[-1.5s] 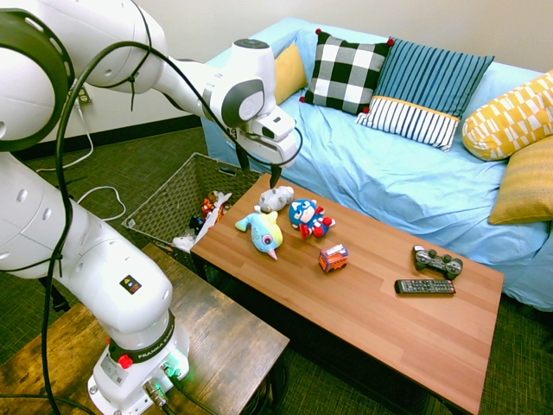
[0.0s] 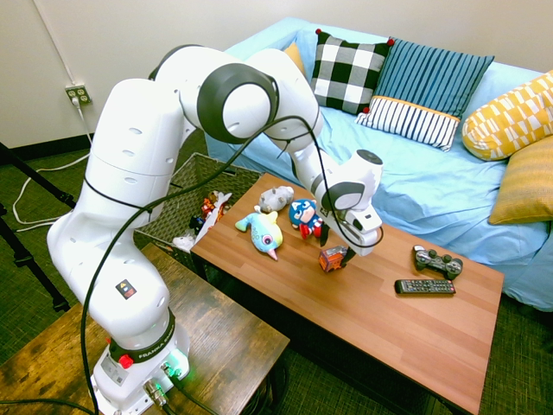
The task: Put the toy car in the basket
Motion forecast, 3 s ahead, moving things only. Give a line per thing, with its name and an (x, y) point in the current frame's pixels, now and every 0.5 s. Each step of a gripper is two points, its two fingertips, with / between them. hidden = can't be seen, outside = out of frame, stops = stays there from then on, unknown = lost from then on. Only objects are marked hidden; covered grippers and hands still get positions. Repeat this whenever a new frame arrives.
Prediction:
orange toy truck: (334, 259) (333, 258) (333, 258) (295, 203) (179, 153) (186, 176) (194, 200)
gripper: (342, 262)/(325, 245) (342, 265)/(328, 249) (339, 261)/(330, 251) (315, 207)/(304, 200) (194, 154)/(183, 152) (181, 155)/(171, 153) (185, 149)/(173, 147)

